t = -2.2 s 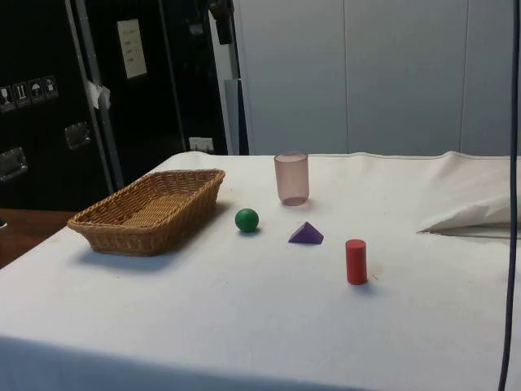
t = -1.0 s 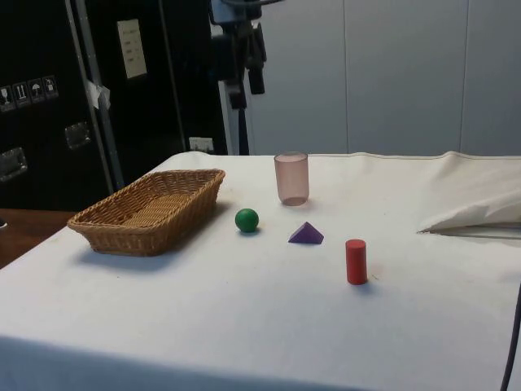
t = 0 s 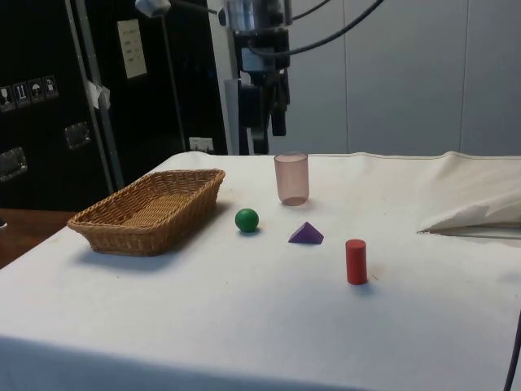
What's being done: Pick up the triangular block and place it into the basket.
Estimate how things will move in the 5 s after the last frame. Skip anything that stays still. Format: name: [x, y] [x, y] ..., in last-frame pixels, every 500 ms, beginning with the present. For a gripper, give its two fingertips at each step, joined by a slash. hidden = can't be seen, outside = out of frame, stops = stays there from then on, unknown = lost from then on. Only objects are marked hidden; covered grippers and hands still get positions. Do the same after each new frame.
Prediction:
purple triangular block: [306, 235] [306, 235] [306, 235] [306, 235] [306, 235] [306, 235] [306, 235] [306, 234] [307, 233] [301, 221] [289, 201]
black robot gripper: [261, 153]/[279, 135] [272, 173]/[290, 153] [282, 193]/[300, 171] [291, 211]/[309, 187] [293, 224]/[311, 200] [293, 233]/[310, 208] [298, 239]/[313, 213] [301, 242]/[315, 216] [303, 241]/[312, 224] [296, 230]/[303, 215] [284, 210]/[291, 196]

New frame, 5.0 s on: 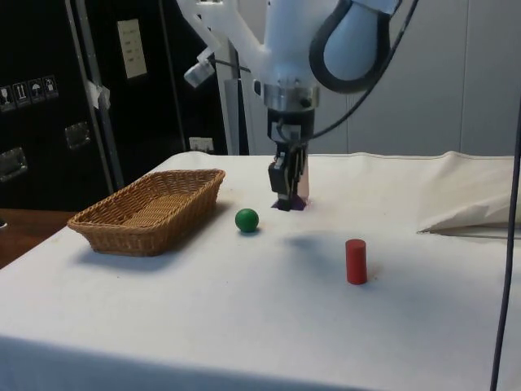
purple triangular block: [289, 201] [266, 179] [243, 157] [219, 143] [197, 143] [181, 155] [174, 177] [168, 195] [167, 200] stops
black robot gripper: [284, 210]/[291, 196] [260, 187]/[268, 174] [237, 165]/[246, 153] [213, 150]/[222, 138] [191, 149]/[200, 138] [174, 162]/[184, 150] [167, 184]/[177, 172] [159, 203]/[171, 190] [149, 207]/[169, 189] [139, 206]/[167, 184] [132, 188]/[162, 168]

